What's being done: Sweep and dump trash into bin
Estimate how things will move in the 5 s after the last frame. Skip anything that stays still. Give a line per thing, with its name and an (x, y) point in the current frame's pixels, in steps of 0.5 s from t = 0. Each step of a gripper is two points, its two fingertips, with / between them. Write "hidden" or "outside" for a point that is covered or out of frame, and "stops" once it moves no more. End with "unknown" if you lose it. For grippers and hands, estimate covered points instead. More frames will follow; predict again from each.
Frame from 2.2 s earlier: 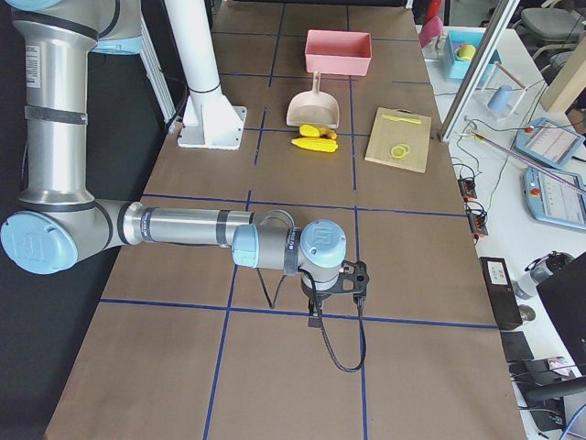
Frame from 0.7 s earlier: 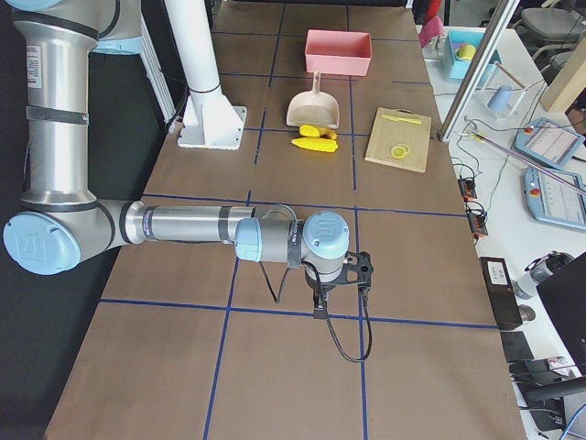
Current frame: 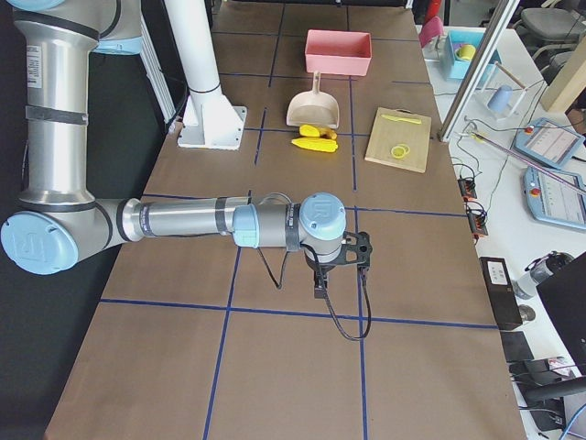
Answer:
beige hand brush: hidden hidden (287, 240) (287, 240) (287, 240) (287, 240) (287, 240) (287, 239) (290, 232) (295, 219) (300, 205)
robot's left gripper: (347, 3)/(337, 10) (347, 15)/(336, 21) (347, 20)/(335, 25) (347, 24)/(335, 30) (348, 25)/(335, 31) (348, 25)/(335, 31) (348, 25)/(336, 31) (349, 25)/(336, 31) (346, 33)/(331, 38) (341, 45)/(322, 47) (328, 63)/(310, 61)
robot's right gripper: (322, 257)/(321, 290) (310, 229)/(306, 258) (291, 221)/(286, 247) (278, 220)/(274, 244) (272, 225)/(269, 248) (268, 231)/(266, 251) (267, 236)/(265, 251) (266, 239)/(265, 245) (269, 228)/(268, 234) (273, 218)/(272, 225) (278, 205)/(277, 212)

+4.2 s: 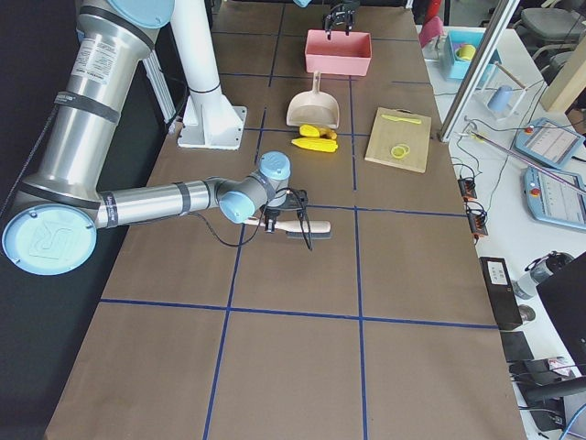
beige hand brush: (292, 227) (297, 213) (302, 199) (304, 190) (305, 186) (305, 183) (305, 178) (305, 174) (305, 169) (301, 161) (296, 153)
robot's left gripper: (344, 38)/(327, 42) (336, 52)/(318, 52) (325, 68)/(306, 66) (327, 75)/(308, 73) (326, 80)/(308, 78) (323, 85)/(305, 83) (320, 89)/(302, 87) (321, 89)/(307, 88) (317, 88)/(311, 87) stops
robot's right gripper: (271, 224)/(270, 231) (274, 215)/(273, 221) (280, 198)/(280, 205) (284, 186)/(284, 192) (285, 183)/(285, 189) (284, 182)/(284, 188) (283, 180)/(282, 186) (284, 174)/(284, 179) (284, 169)/(284, 174) (280, 163)/(280, 169) (276, 151)/(276, 156)

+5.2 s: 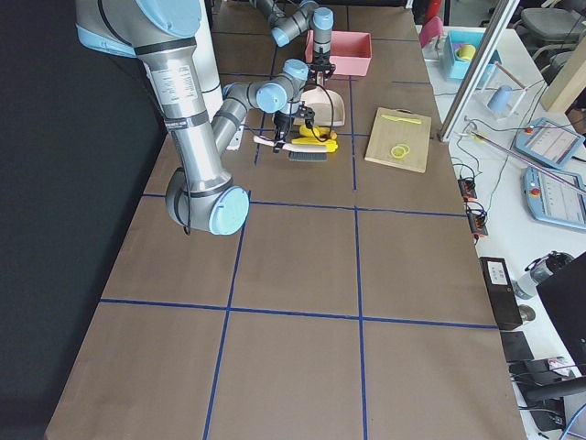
beige hand brush: (295, 149) (298, 151) (300, 149) (299, 139) (298, 129) (299, 120) (302, 112) (305, 110) (309, 109) (314, 112) (320, 114)
yellow toy corn cob: (315, 144) (315, 143) (315, 140) (313, 132) (312, 124) (311, 115) (311, 107) (313, 108) (314, 109) stops
yellow oval toy food: (309, 131) (309, 131) (308, 129) (305, 122) (301, 115) (302, 108) (304, 101) stops
tan toy ginger root: (326, 133) (326, 133) (326, 130) (325, 120) (325, 111) (325, 103) (325, 96) (325, 97) stops
robot's right gripper: (275, 149)/(276, 153) (280, 152)/(280, 156) (282, 151)/(282, 155) (279, 140)/(279, 144) (280, 129)/(280, 133) (280, 120)/(280, 123) (282, 113)/(282, 116) (284, 110)/(284, 113) (290, 109)/(290, 113) (295, 109)/(295, 113) (301, 110)/(301, 115)

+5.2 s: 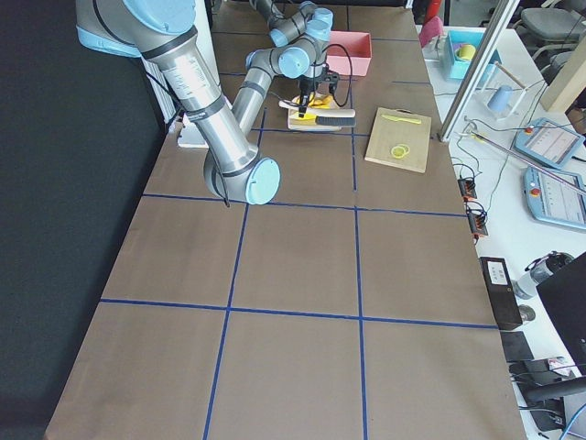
beige hand brush: (321, 115) (321, 130) (317, 146) (315, 162) (315, 177) (314, 191) (314, 200) stops
beige dustpan: (315, 109) (319, 103) (334, 80) (342, 59) (342, 46) (342, 32) (343, 22) (344, 17) (345, 12) stops
yellow toy corn cob: (311, 114) (317, 109) (331, 86) (339, 66) (340, 53) (340, 39) (344, 33) (353, 38) (363, 43) (365, 47) (363, 51)
yellow oval toy food: (304, 102) (309, 98) (323, 74) (330, 53) (330, 41) (330, 28) (331, 24) (334, 33) (337, 42) hidden hidden
tan toy ginger root: (321, 101) (325, 98) (339, 75) (347, 55) (347, 42) (346, 29) (346, 21) (345, 20) (344, 19) (342, 26) (341, 40)
robot's left gripper: (313, 92)/(306, 91) (315, 88)/(308, 88) (327, 70)/(320, 69) (334, 43)/(328, 43) (340, 24)/(333, 25) (338, 12)/(331, 12) (330, 4)/(324, 5) outside outside outside outside
robot's right gripper: (302, 114)/(301, 118) (299, 131)/(298, 135) (291, 149)/(291, 153) (294, 162)/(294, 167) (298, 179)/(299, 184) (292, 197)/(292, 202) (290, 200)/(290, 206) stops

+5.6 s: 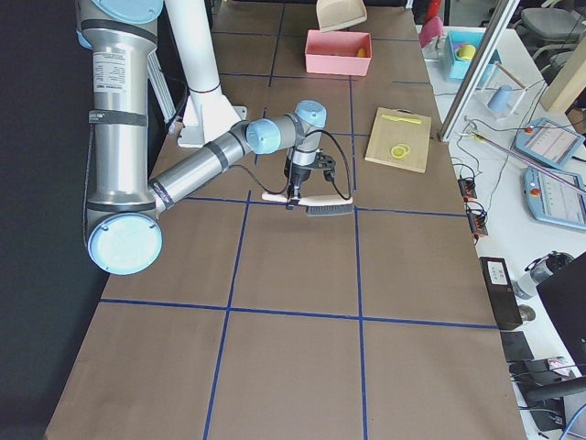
beige hand brush: (313, 203) (308, 216) (302, 231) (297, 244) stops
beige dustpan: (341, 9) (345, 10) (343, 21) (336, 39) (331, 52) (327, 63) (323, 74) (320, 85) (316, 96) (315, 100) (313, 103)
robot's left gripper: outside outside (333, 2)/(327, 3) (328, 22)/(322, 22) (326, 32)/(320, 32) (323, 42)/(317, 42) (323, 52)/(317, 51) (322, 68)/(315, 68) (320, 77)/(314, 76) (321, 83)/(314, 82) (318, 86)/(311, 85)
robot's right gripper: (288, 204)/(289, 210) (285, 213)/(286, 219) (279, 235)/(279, 241) (274, 241)/(273, 248) (275, 241)/(274, 247) (278, 237)/(277, 250) (282, 230)/(279, 252) (294, 227)/(291, 251) (301, 223)/(298, 248) stops

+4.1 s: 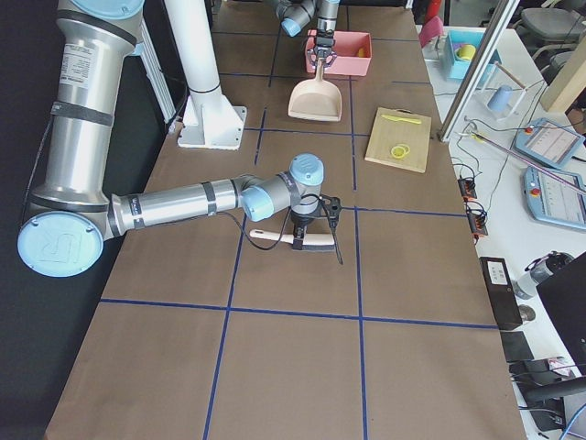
robot's left gripper: (320, 78)/(314, 77) (321, 83)/(314, 82) (317, 86)/(311, 86) (316, 87)/(309, 86) (321, 85)/(304, 82) (319, 81)/(301, 78) (319, 59)/(301, 57) (328, 29)/(312, 32) outside/(332, 2) outside outside
robot's right gripper: (301, 223)/(298, 248) (302, 223)/(298, 248) (301, 224)/(298, 248) (301, 223)/(298, 248) (301, 223)/(298, 248) (302, 223)/(298, 248) (303, 223)/(300, 247) (306, 223)/(302, 248) (319, 223)/(314, 249) (326, 233)/(320, 261) (314, 267)/(312, 298)

